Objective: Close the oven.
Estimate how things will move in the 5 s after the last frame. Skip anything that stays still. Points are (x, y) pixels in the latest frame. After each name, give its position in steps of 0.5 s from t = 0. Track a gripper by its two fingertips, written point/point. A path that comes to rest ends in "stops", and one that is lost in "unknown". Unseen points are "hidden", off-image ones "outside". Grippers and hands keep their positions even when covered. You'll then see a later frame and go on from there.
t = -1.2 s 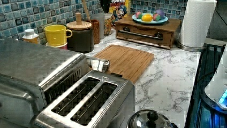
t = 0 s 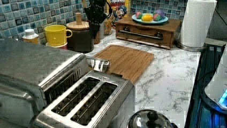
toaster oven door: (72, 67) (72, 67) (72, 67) (72, 67) (72, 67) (72, 67) (72, 67) (72, 67) (72, 65) (69, 61) (65, 58)
black robot gripper: (92, 38)/(94, 39) (91, 32)/(93, 33) (88, 39)/(90, 39) (87, 49)/(89, 50) (87, 57)/(90, 58) (85, 59)/(88, 60) (84, 59)/(87, 60) (83, 59)/(86, 60) (82, 53)/(85, 54) (75, 45)/(78, 45) (64, 39)/(68, 40)

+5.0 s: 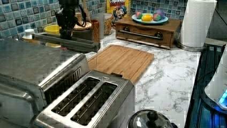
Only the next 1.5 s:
toaster oven door: (65, 58) (59, 58) (57, 58) (56, 58)
black robot gripper: (64, 39)/(68, 40) (53, 40)/(57, 40) (53, 33)/(56, 33) (53, 27)/(56, 27)

